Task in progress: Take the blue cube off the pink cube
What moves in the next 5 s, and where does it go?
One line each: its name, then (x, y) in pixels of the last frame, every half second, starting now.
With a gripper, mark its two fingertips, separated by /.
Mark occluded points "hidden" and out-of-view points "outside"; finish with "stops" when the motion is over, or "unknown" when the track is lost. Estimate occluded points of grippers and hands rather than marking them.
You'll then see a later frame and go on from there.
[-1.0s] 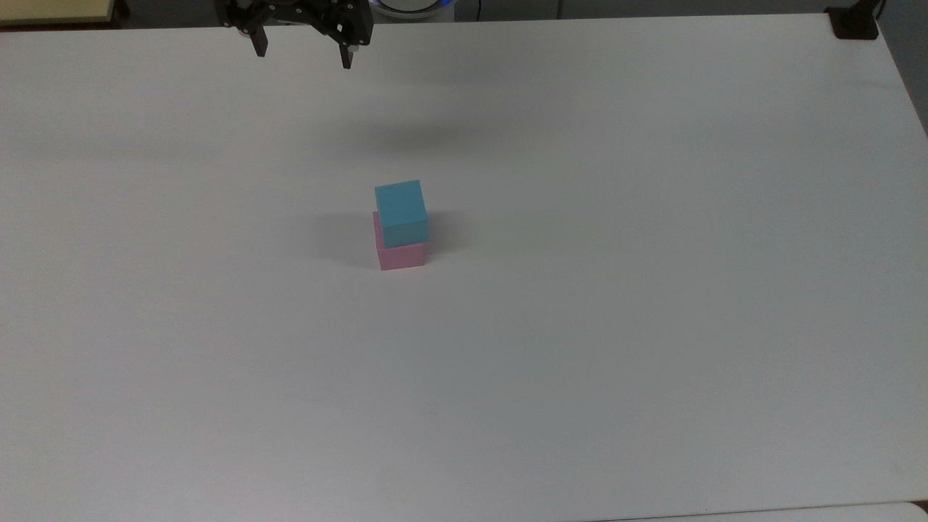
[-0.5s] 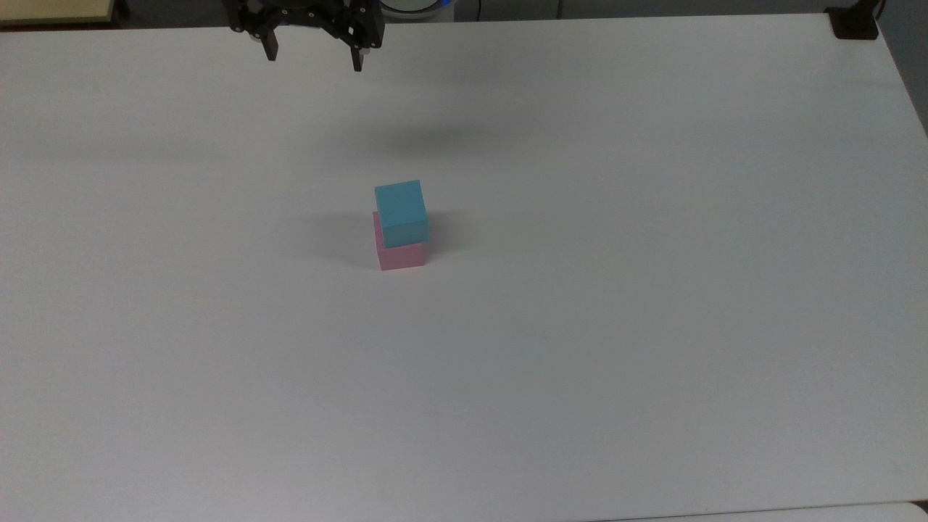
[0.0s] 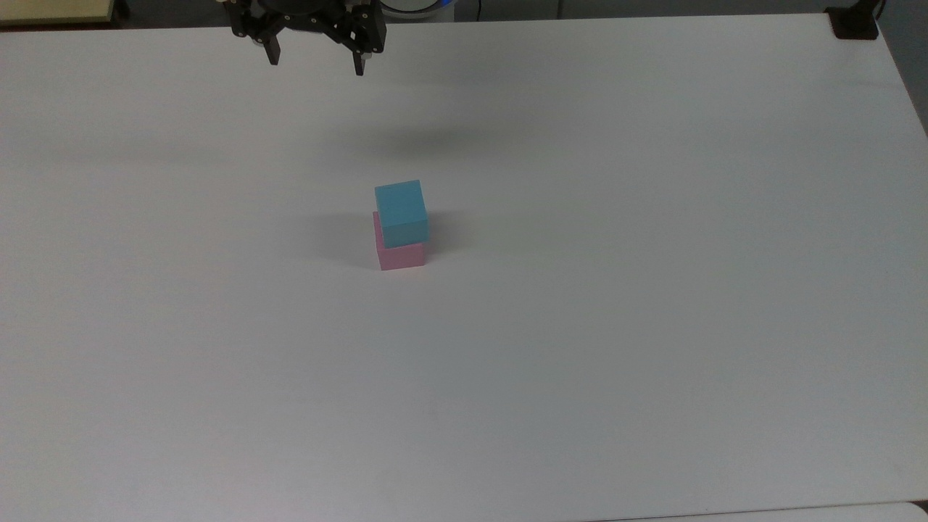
blue cube: (402, 213) (402, 213) (402, 213) (402, 213) (408, 213) (497, 204) (611, 213) (614, 229) stops
gripper: (277, 59)/(358, 70) (300, 92)/(379, 100) (362, 185)/(435, 185) (374, 212)/(441, 209) (377, 218)/(419, 216) (485, 202)/(525, 198) (591, 216)/(626, 211) (588, 232)/(628, 228) (506, 179)/(576, 183) (335, 116)/(415, 124) (290, 91)/(372, 101)

